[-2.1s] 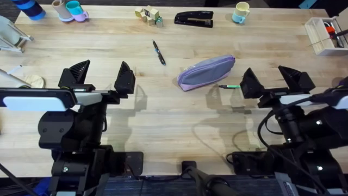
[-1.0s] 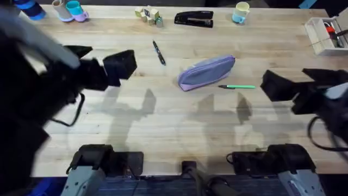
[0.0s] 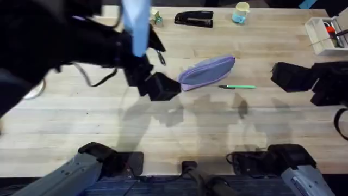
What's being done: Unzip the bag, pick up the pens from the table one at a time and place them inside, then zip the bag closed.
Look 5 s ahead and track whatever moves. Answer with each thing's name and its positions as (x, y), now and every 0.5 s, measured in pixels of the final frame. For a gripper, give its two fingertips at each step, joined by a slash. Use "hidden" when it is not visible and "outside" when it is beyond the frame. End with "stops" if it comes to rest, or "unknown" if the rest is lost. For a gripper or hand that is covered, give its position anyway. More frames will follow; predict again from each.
robot's left gripper: (165, 50)/(179, 80) (177, 59)/(187, 85) (182, 67)/(191, 87) (185, 69)/(193, 86) (189, 69)/(193, 79) (191, 72)/(191, 72) stops
robot's right gripper: (279, 62)/(317, 61) (279, 62)/(317, 61) (279, 62)/(317, 61) (278, 63)/(317, 62) (275, 61)/(312, 60) (266, 45)/(300, 44) (264, 41)/(291, 43) (277, 35)/(290, 39) (270, 38)/(282, 24) (271, 48)/(275, 17) (269, 54)/(271, 25)

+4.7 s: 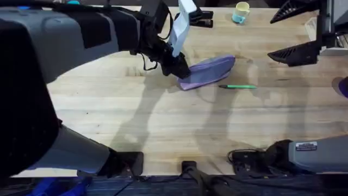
robot's right gripper: (269, 52)/(271, 21) (267, 51)/(273, 28) (257, 42)/(261, 32) (249, 50)/(251, 44) (237, 56)/(237, 54) (229, 57)/(228, 54) (229, 56)/(229, 55) (234, 55)/(234, 55) (241, 41)/(241, 41) (260, 23)/(265, 10) (259, 28)/(262, 17)

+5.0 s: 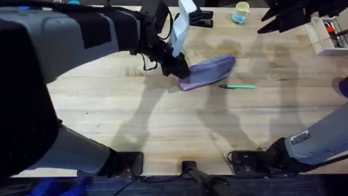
robot's right gripper: (259, 28)/(262, 17) (275, 23)/(278, 22) (271, 35)/(271, 40) (257, 43)/(259, 44) (246, 54)/(252, 50) (239, 53)/(244, 55) (233, 52)/(236, 57) (232, 53)/(234, 59) (232, 55)/(232, 57) (231, 56)/(231, 56) (235, 53)/(235, 53)

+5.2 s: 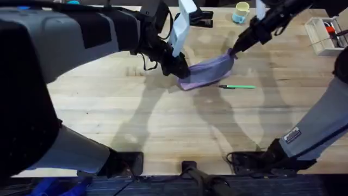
robot's right gripper: (230, 52)/(230, 52) (214, 55)/(214, 55) (216, 39)/(216, 39) (212, 35)/(212, 35) (221, 19)/(233, 0) (222, 21)/(235, 4) (220, 34)/(233, 20) (216, 49)/(232, 37) (208, 53)/(220, 42) (215, 52)/(215, 52) (211, 51)/(211, 51)

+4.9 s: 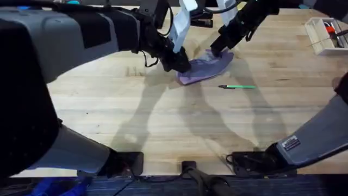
purple zippered pencil bag: (204, 66) (203, 66) (204, 66) (204, 65) (197, 59) stops
robot's left gripper: (192, 65)/(192, 66) (191, 65)/(191, 65) (191, 65)/(191, 65) (190, 64)/(190, 64) (181, 53)/(181, 53) stops
robot's right gripper: (214, 52)/(214, 52) (202, 51)/(202, 51) (182, 54)/(182, 54) (194, 42)/(194, 42) (198, 42)/(222, 33) (203, 40)/(234, 47) (209, 54)/(240, 62) (200, 59)/(228, 66) (198, 55)/(222, 64) (202, 56)/(213, 60) (205, 59)/(205, 59)

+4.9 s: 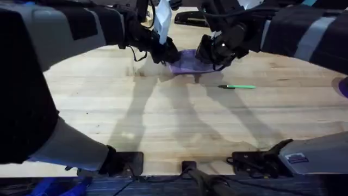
robot's left gripper: (181, 55)/(181, 55) (181, 55)/(181, 55) (180, 55)/(180, 55) (179, 55)/(179, 55) (175, 54)/(175, 54) (176, 54)/(176, 54) (175, 46)/(185, 64) (157, 27)/(171, 49) (155, 31)/(169, 54) stops
robot's right gripper: (205, 59)/(205, 59) (201, 58)/(201, 58) (189, 51)/(189, 51) (175, 46)/(175, 46) (167, 44)/(185, 39) (195, 44)/(223, 25) (201, 50)/(229, 29) (206, 46)/(226, 28) (212, 29)/(212, 29) (205, 38)/(205, 38) (197, 51)/(197, 51)

